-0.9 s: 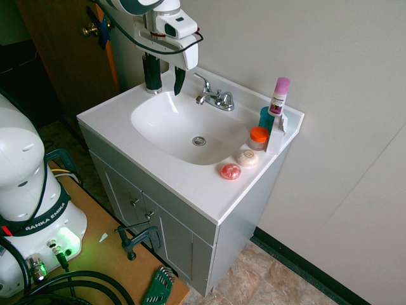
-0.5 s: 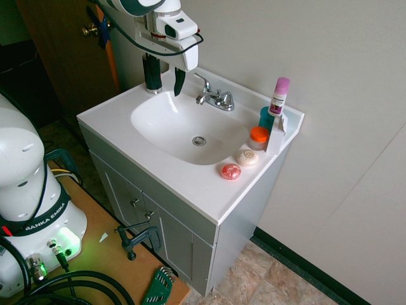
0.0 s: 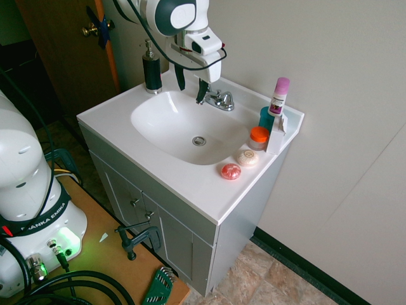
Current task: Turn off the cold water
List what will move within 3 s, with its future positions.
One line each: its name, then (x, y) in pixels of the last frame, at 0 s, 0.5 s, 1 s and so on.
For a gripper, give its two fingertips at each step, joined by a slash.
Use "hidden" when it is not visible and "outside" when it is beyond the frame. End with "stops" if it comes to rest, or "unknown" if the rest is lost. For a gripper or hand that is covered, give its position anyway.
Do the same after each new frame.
robot gripper: (182, 90)/(198, 104) (195, 84)/(211, 97) (207, 89)/(222, 102) (218, 95)/(233, 108) (223, 100)/(237, 113) (227, 105)/(240, 119) (234, 104)/(248, 118)

